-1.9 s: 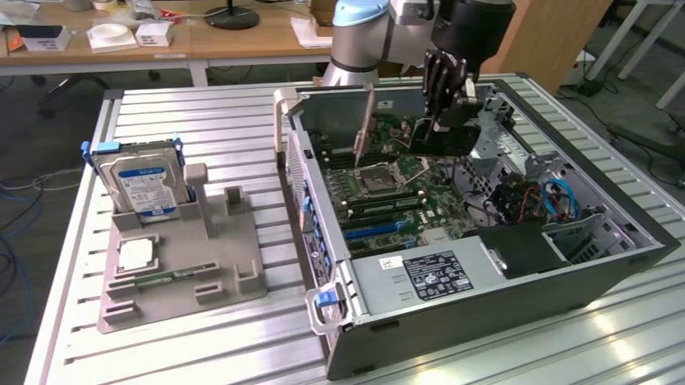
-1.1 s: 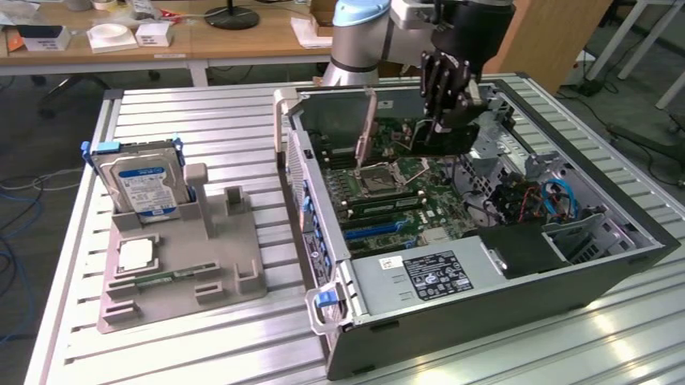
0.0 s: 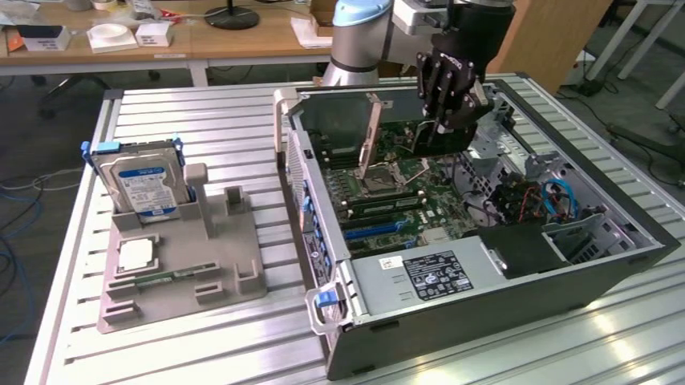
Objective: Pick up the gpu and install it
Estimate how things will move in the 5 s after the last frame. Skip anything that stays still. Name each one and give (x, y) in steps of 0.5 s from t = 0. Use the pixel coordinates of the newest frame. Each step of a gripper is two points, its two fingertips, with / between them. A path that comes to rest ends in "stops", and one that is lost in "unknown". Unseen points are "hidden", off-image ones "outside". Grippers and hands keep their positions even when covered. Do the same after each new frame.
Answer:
graphics card: (420, 141) (420, 141) (420, 141) (419, 144) (418, 146) (418, 148) (417, 149) (416, 149) (413, 150) (410, 152) (407, 156)
gripper: (427, 137)/(434, 145) (427, 137)/(434, 145) (427, 137)/(434, 145) (426, 140)/(432, 148) (425, 145)/(431, 153) (425, 147)/(431, 155) (424, 148)/(430, 156) (422, 146)/(428, 154) (419, 147)/(425, 155) (418, 149)/(423, 157) (415, 154)/(420, 162)

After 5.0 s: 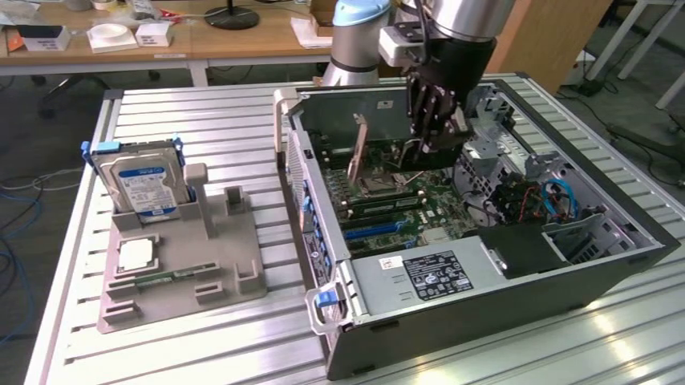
graphics card: (407, 156) (404, 161) (401, 167) (398, 171) (396, 174) (394, 178) (393, 181) (391, 184) (390, 188) (388, 191) (386, 195)
gripper: (415, 154)/(420, 162) (412, 160)/(417, 168) (410, 165)/(415, 173) (406, 169)/(411, 177) (403, 172)/(407, 180) (400, 175)/(404, 183) (400, 177)/(404, 185) (399, 179)/(404, 187) (398, 183)/(403, 192) (396, 188)/(401, 196) (395, 192)/(400, 201)

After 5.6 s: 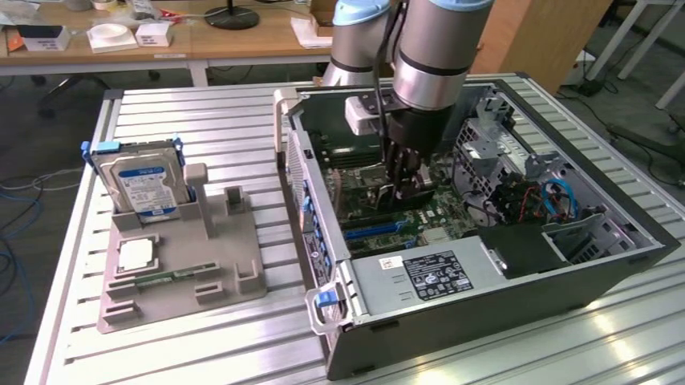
graphics card: (384, 200) (382, 203) (380, 206) (378, 209) (376, 211) stops
gripper: (391, 196)/(396, 205) (391, 201)/(395, 209) (388, 203)/(393, 212) (385, 206)/(389, 215) (383, 209)/(387, 218) stops

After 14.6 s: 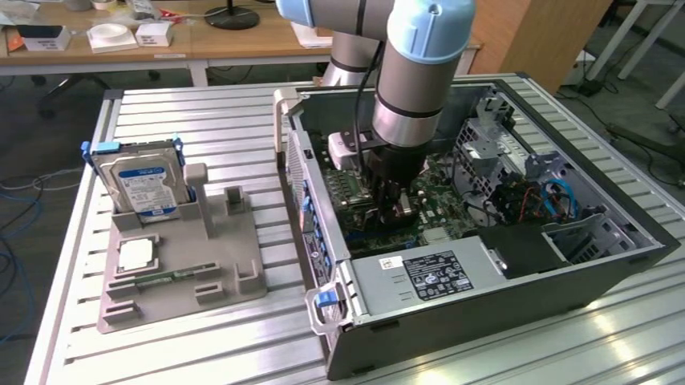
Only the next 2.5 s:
gripper: (376, 219)/(380, 227) (376, 219)/(380, 227) (376, 218)/(380, 227) (377, 212)/(383, 224) (378, 207)/(384, 219) (380, 203)/(385, 215)

